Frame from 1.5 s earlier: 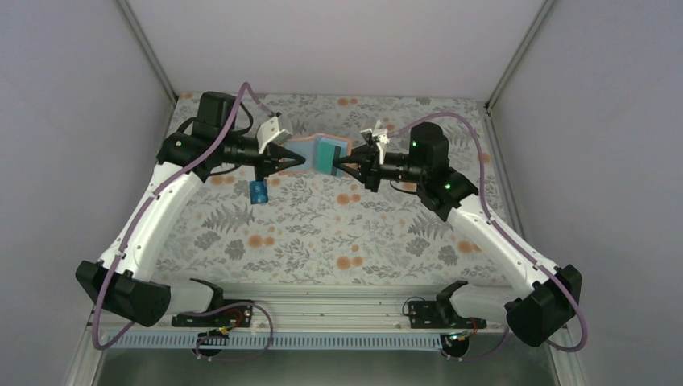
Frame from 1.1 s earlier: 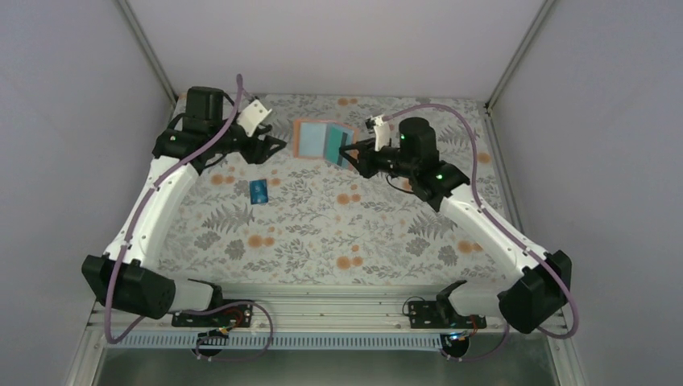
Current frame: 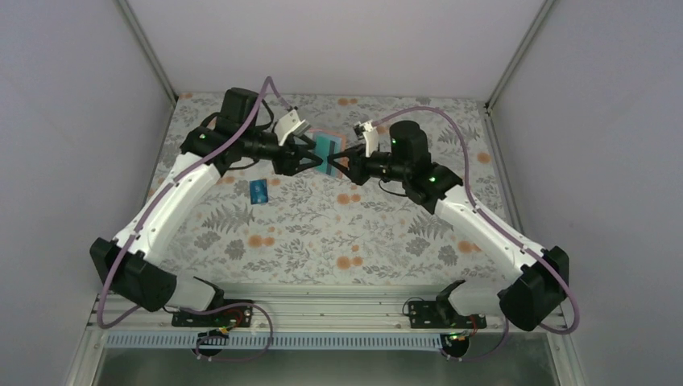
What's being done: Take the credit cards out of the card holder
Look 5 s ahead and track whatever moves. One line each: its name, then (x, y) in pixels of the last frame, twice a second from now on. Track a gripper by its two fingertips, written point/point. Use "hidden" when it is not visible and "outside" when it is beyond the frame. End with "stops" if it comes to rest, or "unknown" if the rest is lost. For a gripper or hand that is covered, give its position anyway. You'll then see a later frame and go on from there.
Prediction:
orange card holder with clear sleeves: (324, 151) (324, 154) (324, 157) (324, 160) (326, 164) (327, 168) (326, 167) (327, 165) (327, 161) (336, 149) (348, 150)
green card: (326, 154) (326, 157) (327, 161) (328, 164) (328, 168) (328, 172) (328, 171) (326, 167) (321, 162) (299, 148) (289, 162)
red card: hidden hidden hidden hidden hidden hidden hidden hidden (340, 171) (346, 157) (358, 156)
robot's left gripper: (314, 146)/(321, 161) (317, 155)/(319, 164) (316, 160)/(316, 161) (315, 162)/(315, 163) (314, 164)/(314, 165) (316, 166)/(317, 174) (313, 165)/(311, 186) (322, 168)/(322, 169) (311, 159)/(311, 160) (291, 150)/(292, 151) (281, 163)/(281, 164)
robot's right gripper: (328, 159)/(330, 157) (329, 164)/(331, 162) (330, 167)/(332, 164) (331, 170)/(333, 165) (331, 171)/(332, 168) (333, 173)/(334, 170) (334, 172)/(335, 169) (335, 171)/(336, 168) (336, 172)/(337, 167) (349, 157)/(350, 155) (362, 153)/(364, 152)

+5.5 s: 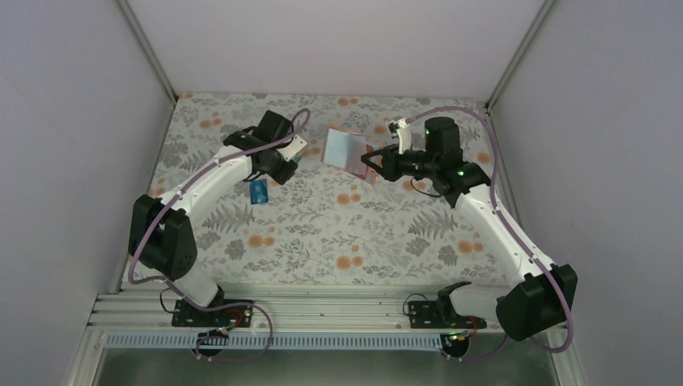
orange card holder with clear sleeves: (349, 154) (354, 152) (361, 147) (360, 146) (351, 153) (344, 156) (340, 159) (337, 160) (337, 160) (336, 161) (331, 160)
green card: (295, 161) hidden (305, 216) stops
red card: (360, 158) (364, 156) (370, 152) (370, 151) (364, 159) (358, 162) (353, 163) (350, 163) (351, 164) (352, 164) (346, 162)
robot's left gripper: (286, 169)/(287, 170) (297, 213)/(297, 214) (304, 225)/(304, 228) (331, 212)/(331, 233) (297, 130)/(310, 163) (310, 143)/(314, 174) (323, 163)/(323, 165) (320, 164)/(320, 166) (320, 165)/(320, 167) (321, 166)/(321, 167) (319, 147)/(326, 180)
robot's right gripper: (363, 157)/(365, 157) (368, 157)/(370, 156) (375, 151)/(377, 150) (374, 152)/(376, 151) (364, 160)/(365, 158) (357, 161)/(358, 159) (357, 169)/(362, 153) (368, 163)/(375, 143) (363, 161)/(368, 147) (344, 164)/(347, 155) (336, 157)/(338, 155)

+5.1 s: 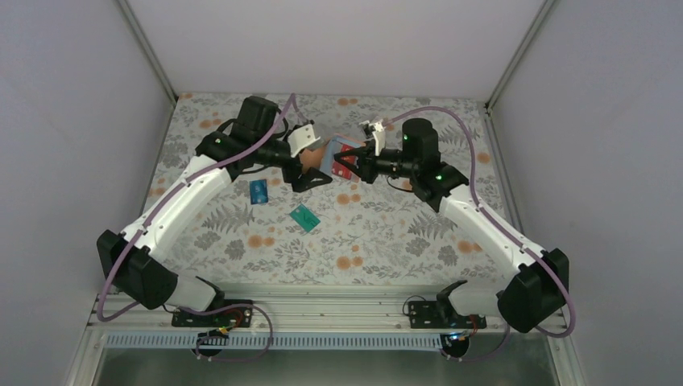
orange card holder with clear sleeves: (330, 160) (333, 157) (338, 155) (348, 147) (349, 142) (335, 147) (324, 146) (326, 144) (330, 147) (325, 146) (323, 154)
red card: (345, 161) (342, 161) (344, 161) (357, 154) (358, 149) (336, 155) (329, 151) (333, 148) (333, 151) (324, 149) (323, 159)
robot's left gripper: (322, 148)/(331, 180) (320, 155)/(321, 156) (320, 157)/(321, 159) (275, 120)/(288, 130) (307, 132)/(321, 154) (334, 139)/(341, 151) (293, 122)/(305, 131) (250, 95)/(265, 105) (333, 147)/(338, 157) (315, 140)/(321, 149) (319, 149)/(320, 154)
robot's right gripper: (335, 157)/(336, 155) (338, 161)/(342, 154) (344, 159)/(346, 154) (364, 147)/(366, 146) (363, 140)/(366, 140) (334, 141)/(336, 141) (334, 144)/(336, 144) (340, 139)/(343, 139) (333, 141)/(336, 141) (328, 142)/(330, 141) (331, 153)/(332, 151)

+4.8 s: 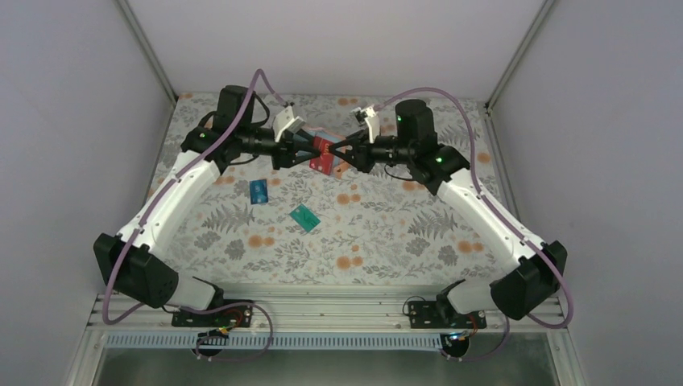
orange card holder with clear sleeves: (323, 151) (323, 160) (326, 160) (327, 160) (326, 162) (325, 165) stops
red card: (322, 156) (325, 165) (331, 166) (328, 166) (326, 167) (325, 170) stops
robot's left gripper: (318, 144)/(321, 154) (319, 156)/(319, 158) (322, 158)/(323, 159) (317, 156)/(317, 157) (316, 166)/(316, 167) stops
robot's right gripper: (329, 149)/(330, 147) (332, 157)/(333, 155) (326, 162)/(329, 154) (335, 165)/(336, 161) (336, 168)/(336, 165) (339, 168)/(340, 162) (342, 167)/(342, 165) stops

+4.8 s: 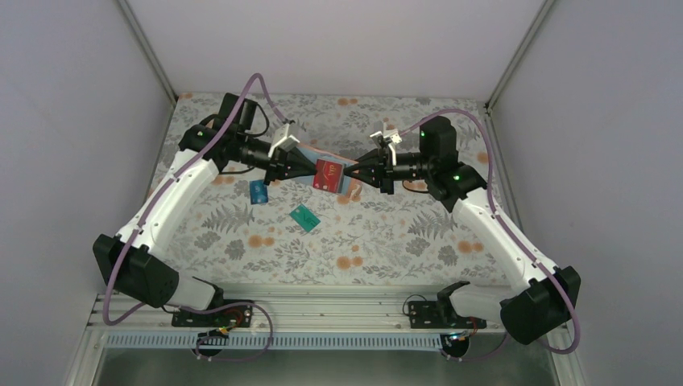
orange card holder with clear sleeves: (329, 171) (327, 169) (331, 173) (332, 171) (340, 157) (361, 137) (360, 141) (354, 149) (341, 149) (340, 160) (332, 163)
red card: (328, 176) (320, 174) (327, 178) (323, 174) (304, 158) (301, 155) (311, 168) (314, 177) stops
robot's left gripper: (316, 170)/(316, 171) (310, 166)/(310, 167) (319, 168)/(319, 172) (314, 166)/(314, 168) (291, 150)/(291, 151) (294, 153)/(294, 153) (306, 168)/(307, 168) (293, 139)/(310, 149) (311, 134)/(318, 163) (327, 164)/(326, 168) (325, 168)/(325, 169)
robot's right gripper: (345, 170)/(346, 169) (346, 170)/(347, 168) (347, 171)/(347, 170) (347, 171)/(347, 169) (362, 154)/(363, 153) (380, 139)/(382, 139) (378, 144)/(379, 143) (374, 150)/(375, 150) (360, 150)/(360, 149) (357, 158)/(357, 157) (348, 160)/(349, 155)

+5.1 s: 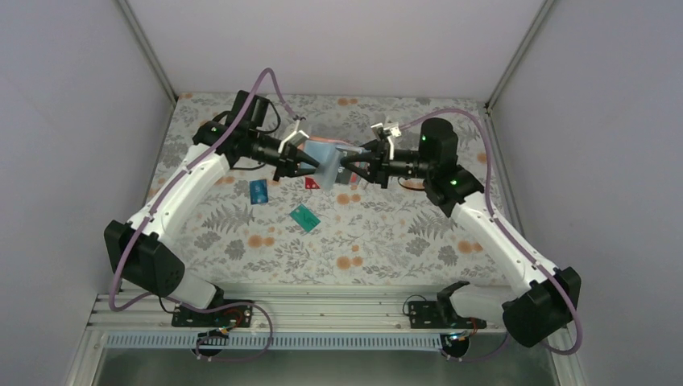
orange card holder with clear sleeves: (331, 163) (328, 162) (337, 159) (338, 156) (339, 152) (338, 152) (333, 152) (333, 154) stops
robot's left gripper: (326, 168)/(326, 170) (322, 137)/(326, 171) (326, 125)/(340, 161) (207, 83)/(241, 104) (324, 132)/(329, 163) (348, 169)/(350, 187) (316, 140)/(324, 154) (303, 128)/(318, 152) (317, 150)/(321, 172) (320, 166)/(320, 168) (316, 160)/(317, 166)
robot's right gripper: (341, 162)/(343, 156) (333, 157)/(334, 155) (334, 151)/(336, 150) (341, 149)/(342, 148) (345, 145)/(347, 145) (338, 146)/(340, 146) (337, 147)/(339, 147) (335, 149)/(337, 149) (336, 158)/(337, 156) (341, 180)/(345, 163) (346, 169)/(347, 166)

